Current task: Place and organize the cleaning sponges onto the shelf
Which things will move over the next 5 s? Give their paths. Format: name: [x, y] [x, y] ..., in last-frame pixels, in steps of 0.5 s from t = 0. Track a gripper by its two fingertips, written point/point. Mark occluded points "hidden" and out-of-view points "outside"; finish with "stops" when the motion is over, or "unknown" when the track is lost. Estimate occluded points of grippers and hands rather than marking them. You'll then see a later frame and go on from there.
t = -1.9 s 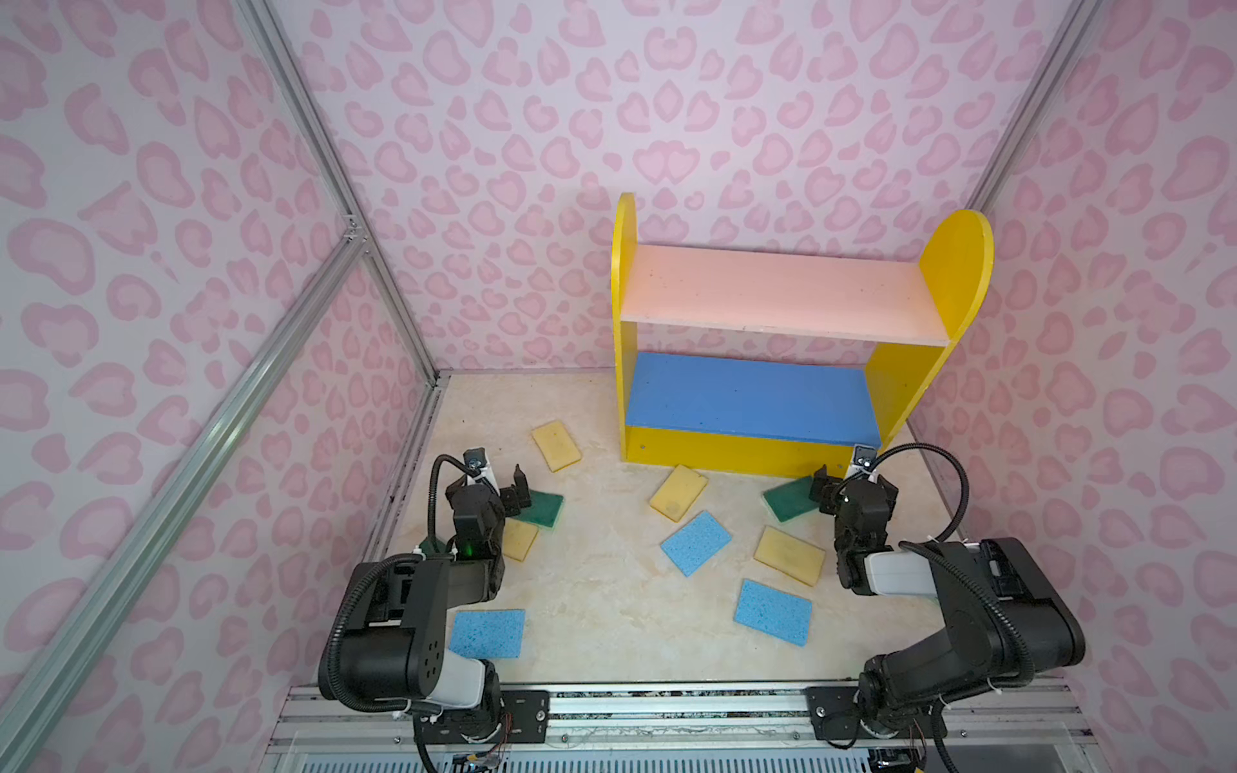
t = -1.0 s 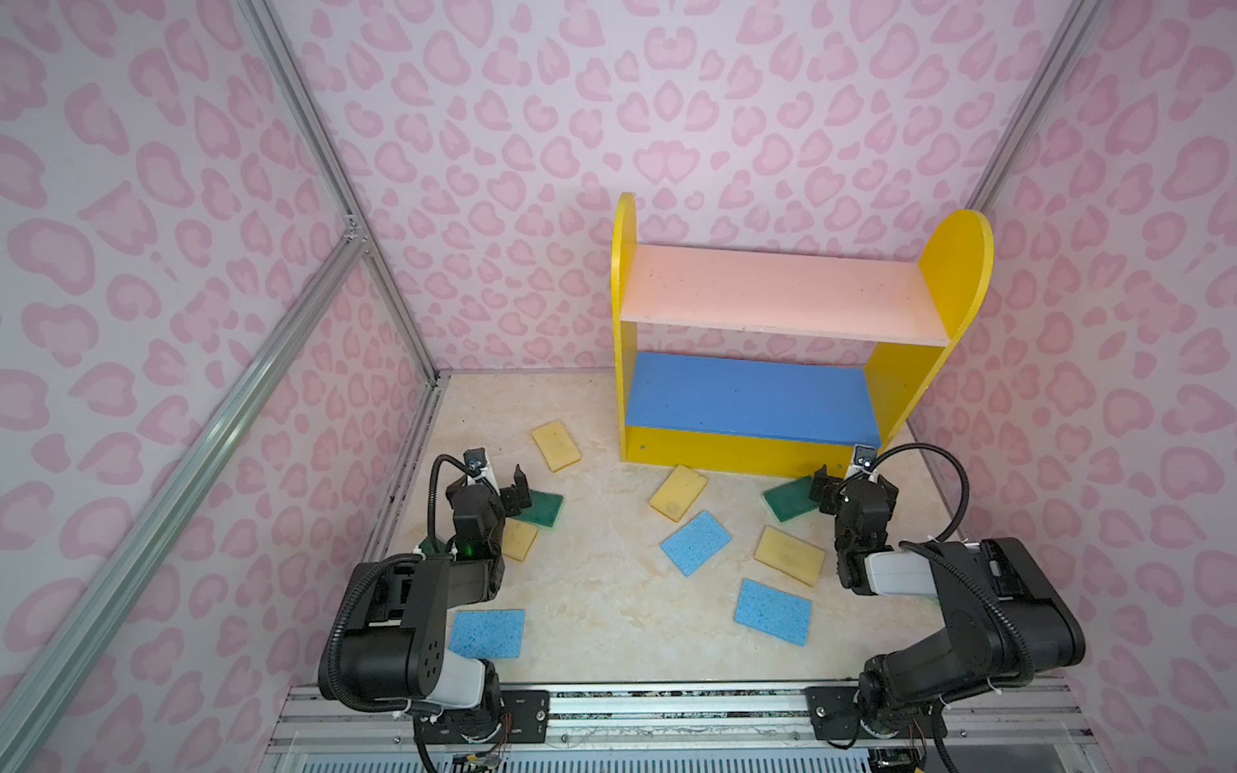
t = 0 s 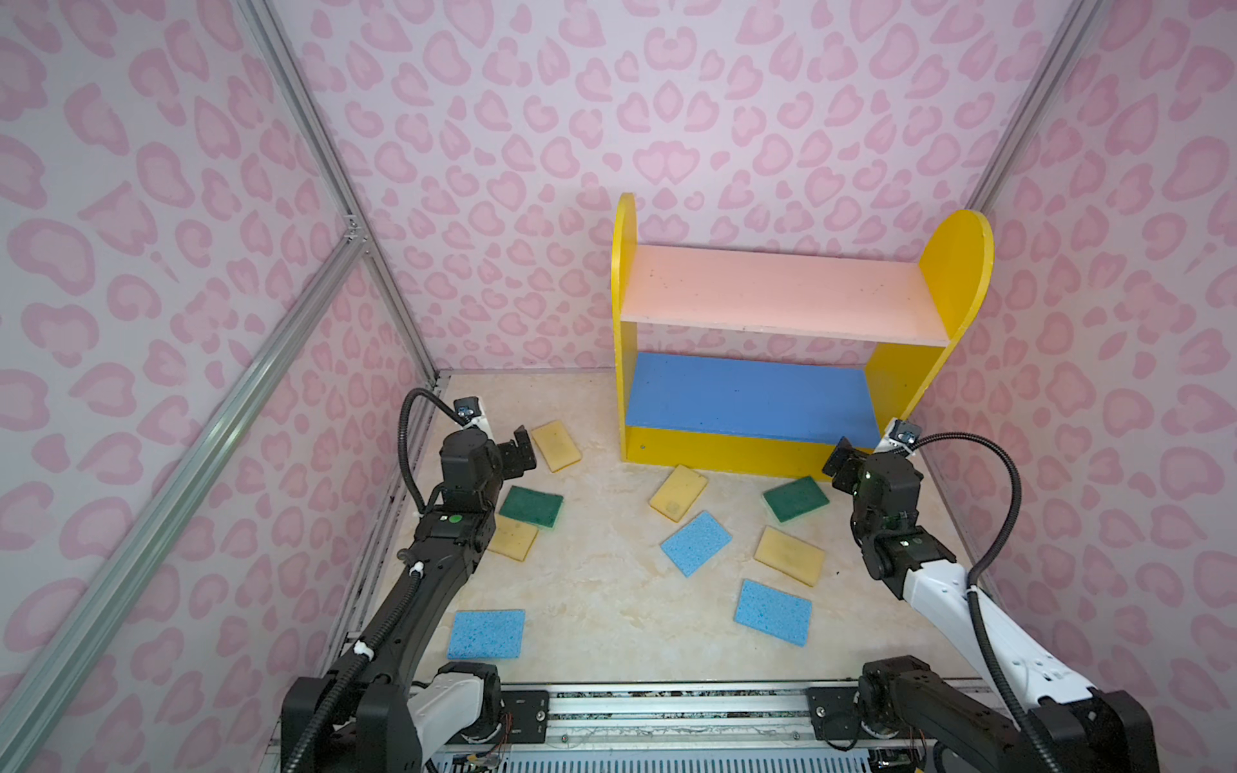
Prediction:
blue sponge: [696, 543] [696, 543] [696, 543] [696, 543] [698, 542] [701, 532] [696, 488] [691, 452] [683, 449] [675, 399] [667, 343]
robot's left gripper: [474, 438]/[524, 429] [581, 499]/[621, 503] [633, 528]/[658, 533] [655, 534]/[677, 541] [672, 538]/[686, 543] [677, 548]/[677, 548] [677, 492]/[678, 492] [672, 463]/[673, 463] [666, 460]/[667, 459] [614, 467]/[654, 458] [576, 509]/[617, 501]
robot's right gripper: [842, 440]/[891, 459] [799, 492]/[837, 507] [778, 520]/[809, 536] [777, 519]/[807, 538] [778, 514]/[808, 532] [774, 513]/[804, 531] [745, 505]/[766, 516] [708, 479]/[721, 487] [692, 472]/[696, 475] [693, 462]/[693, 463] [698, 399]/[699, 399]

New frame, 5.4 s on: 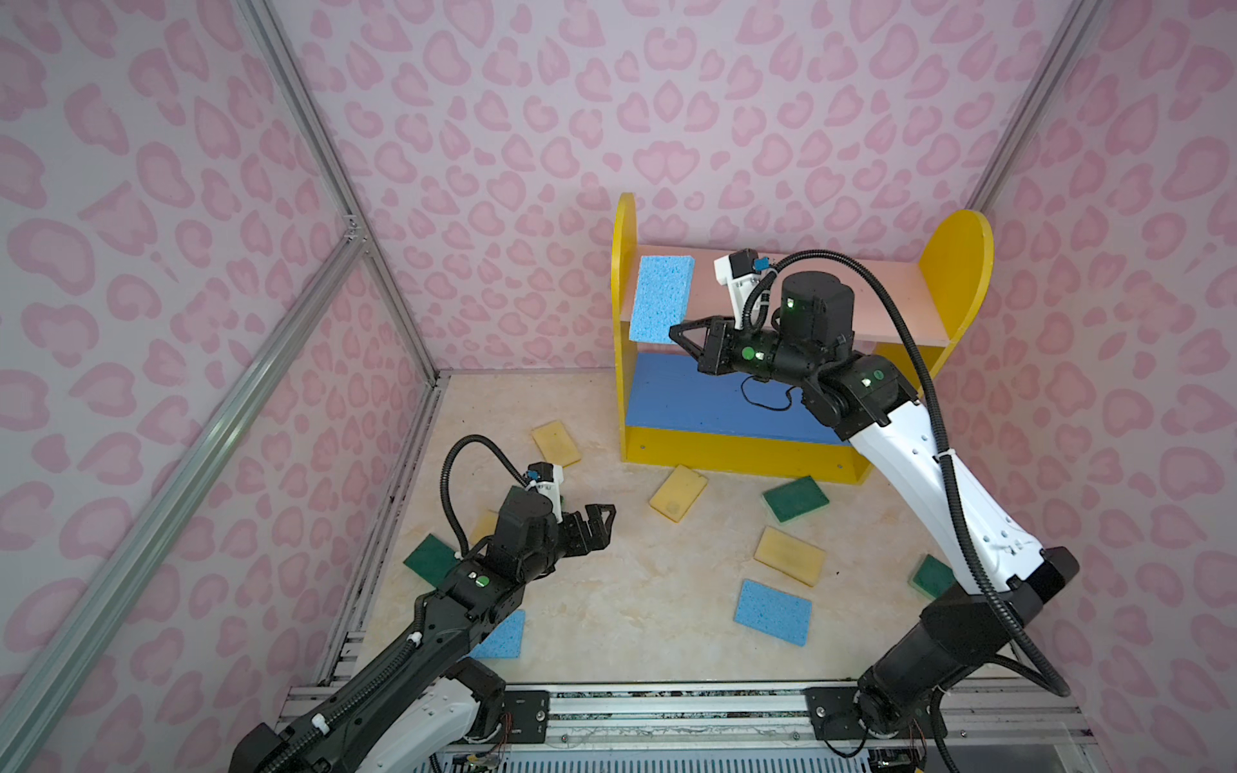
robot's left gripper: [572, 515]/[614, 508] [571, 517]/[613, 511] [571, 519]/[613, 513] [571, 518]/[613, 513] [571, 518]/[613, 513] [571, 518]/[613, 512] [568, 522]/[610, 516] [567, 525]/[609, 521] [621, 546]/[655, 554] [705, 561]/[733, 578] [732, 574]/[754, 589]
robot's right gripper: [672, 332]/[673, 332] [661, 294]/[661, 294] [657, 302]/[666, 305] [659, 294]/[678, 298] [670, 290]/[701, 292] [672, 284]/[700, 284] [651, 288]/[677, 286] [645, 284]/[673, 283] [684, 328]/[716, 326] [766, 443]/[796, 446] [793, 480]/[819, 490]

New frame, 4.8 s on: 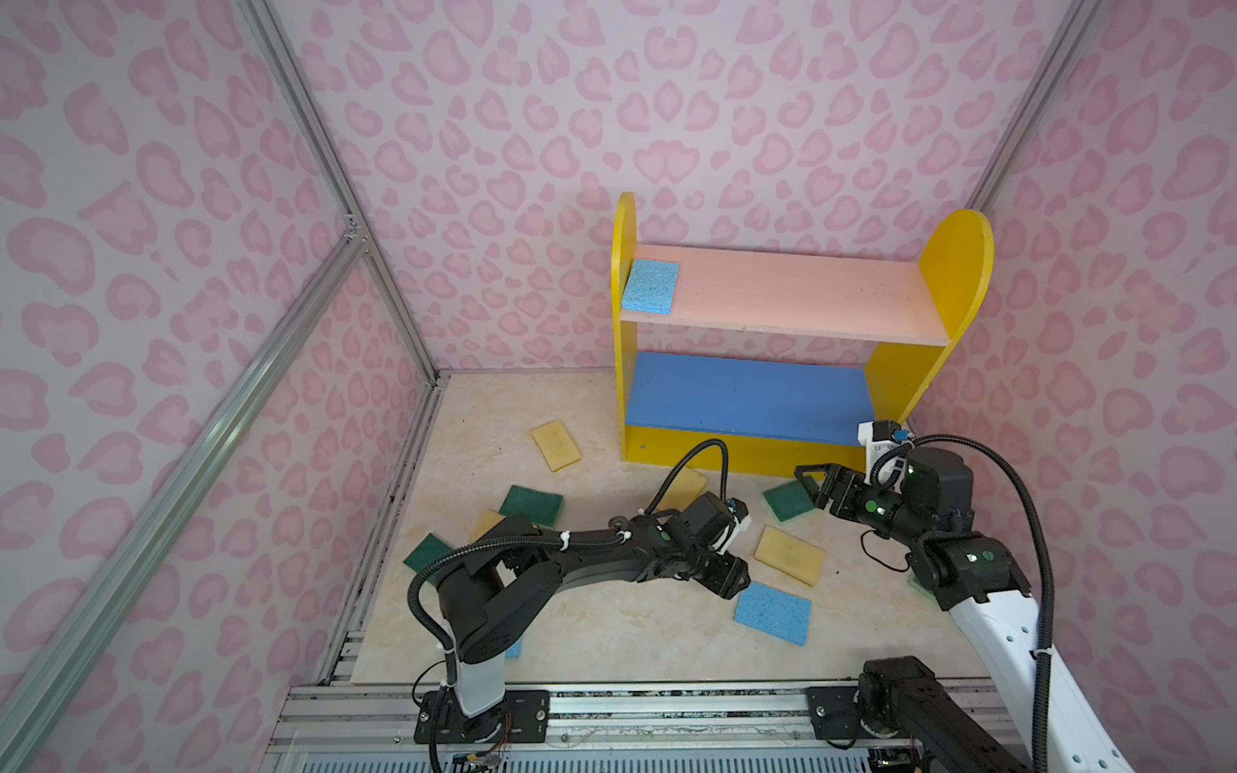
blue sponge: [773, 611] [773, 611] [773, 608] [759, 589] [707, 547] [646, 503] [624, 488] [619, 482] [624, 473] [632, 463] [662, 409]
robot's left gripper: [724, 569]/[749, 585] [737, 574]/[757, 587] [755, 585]/[757, 586] [741, 577]/[741, 577] [669, 537]/[670, 537] [614, 511]/[615, 511] [598, 503]/[598, 503] [594, 499]/[594, 498] [589, 497]/[589, 496] [560, 499]/[597, 476] [533, 506]/[579, 486]
robot's right gripper: [796, 470]/[823, 478] [795, 479]/[820, 489] [797, 479]/[821, 489] [797, 477]/[821, 488] [768, 489]/[789, 498] [695, 518]/[714, 524] [628, 516]/[646, 520] [618, 513]/[632, 517] [616, 508]/[618, 508] [634, 494]/[635, 495] [670, 449]/[671, 449]

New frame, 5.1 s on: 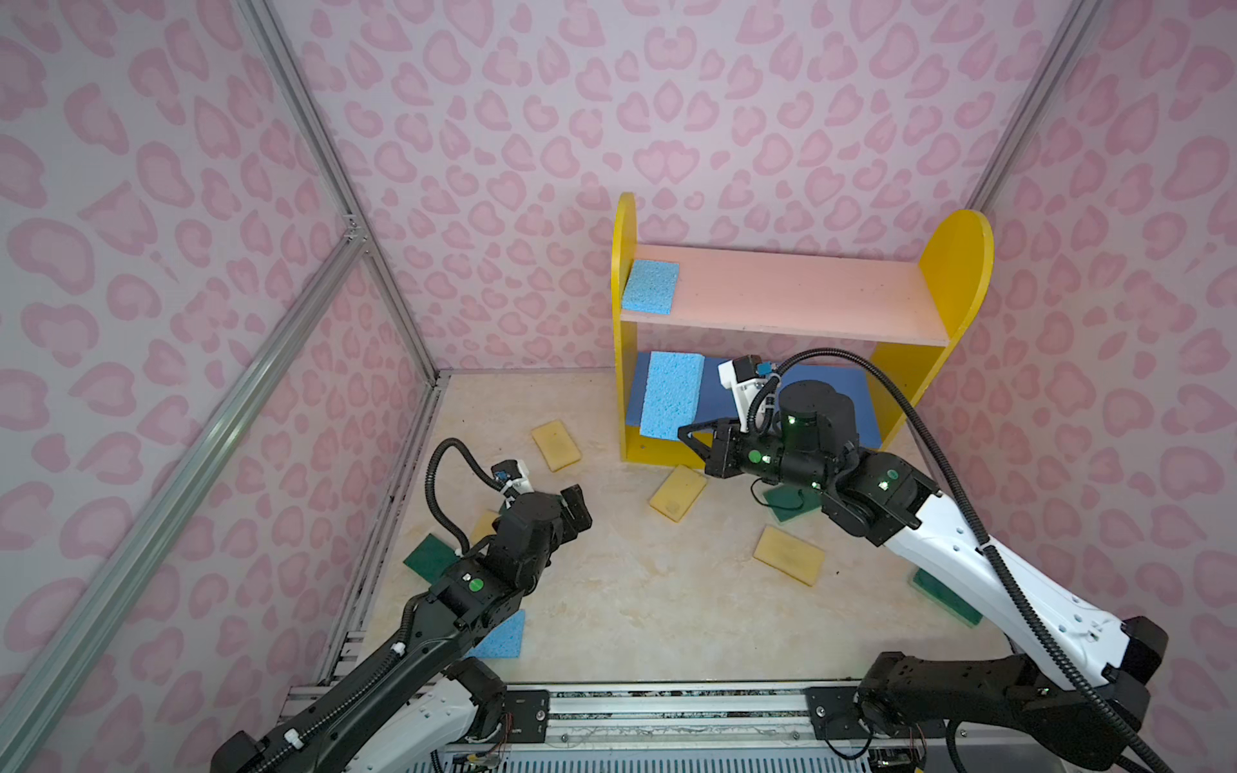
blue sponge: [671, 394] [700, 305] [703, 278] [704, 279] [705, 292] stops
robot's left gripper: [533, 507]/[579, 488] [538, 508]/[586, 493] [542, 515]/[590, 503] [545, 518]/[593, 507] [545, 518]/[593, 506] [546, 518]/[593, 506] [545, 518]/[592, 506] [541, 521]/[589, 509] [529, 546]/[574, 531] [513, 591]/[549, 573] [507, 613]/[542, 593]
robot's right gripper: [680, 433]/[680, 432] [708, 346]/[708, 346] [712, 312]/[713, 312] [709, 306]/[714, 308] [715, 309]/[728, 312] [716, 302]/[732, 306] [712, 287]/[731, 292] [705, 280]/[721, 285] [732, 290]/[752, 296] [711, 427]/[730, 427] [703, 472]/[719, 473]

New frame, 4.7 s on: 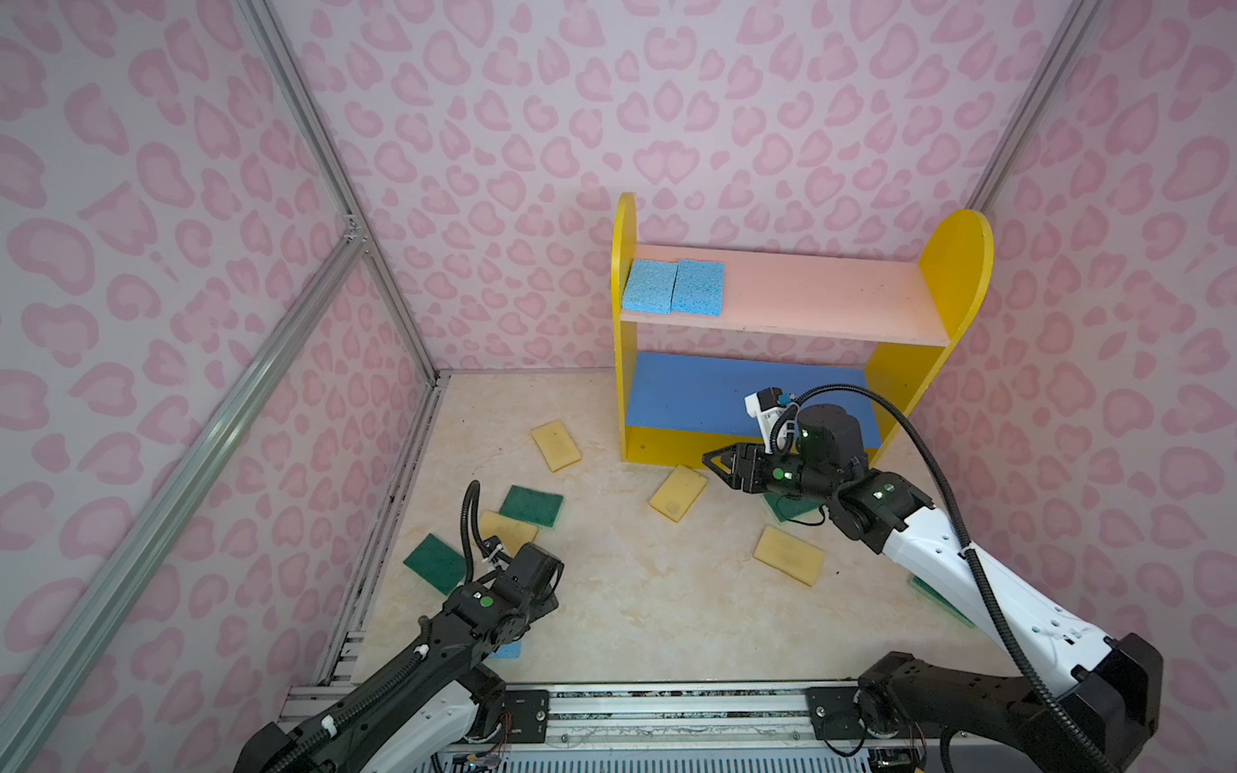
blue sponge: [487, 634] [489, 631] [490, 628] [493, 624] hidden hidden hidden [628, 576] [628, 576] [628, 576] [628, 565]
robot's left gripper: [507, 608]/[542, 589] [507, 613]/[541, 594] [509, 610]/[532, 597] [514, 605]/[520, 602] [551, 585]/[552, 585] [608, 565]/[609, 565] [648, 558]/[684, 564] [619, 569]/[657, 568] [603, 601]/[628, 592] [618, 594]/[630, 588] [622, 585]/[622, 584]
robot's right gripper: [704, 457]/[721, 457] [703, 475]/[719, 476] [700, 472]/[717, 474] [699, 469]/[715, 471] [704, 466]/[719, 468] [724, 469]/[739, 473] [750, 486]/[766, 493] [737, 509]/[756, 514] [724, 515]/[745, 520] stops

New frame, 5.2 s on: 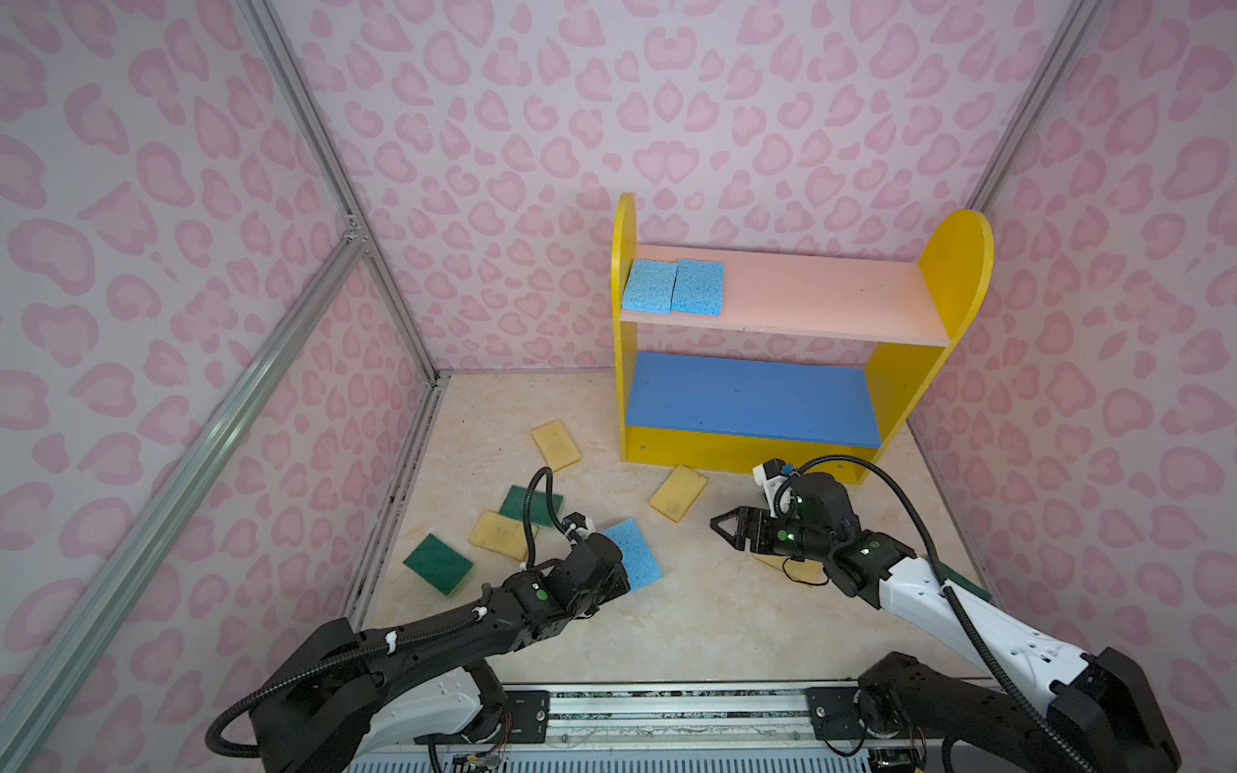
blue sponge: [628, 555] [626, 516] [632, 502] [631, 500] [636, 495] [649, 485] [692, 414] [735, 343] [765, 286] [752, 288] [752, 288]
robot's left gripper: [621, 570]/[621, 570] [618, 530]/[618, 530] [624, 517]/[625, 516] [621, 515]/[622, 515] [621, 516]/[622, 516] [584, 523]/[624, 507] [569, 536]/[612, 521] [568, 541]/[612, 528] stops
robot's right gripper: [712, 523]/[737, 526] [681, 533]/[699, 533] [658, 528]/[669, 527] [651, 524]/[665, 524] [654, 518]/[657, 518] [672, 505]/[673, 505] [752, 436]/[753, 436] [796, 337]/[797, 338] [779, 307]/[780, 308] stops

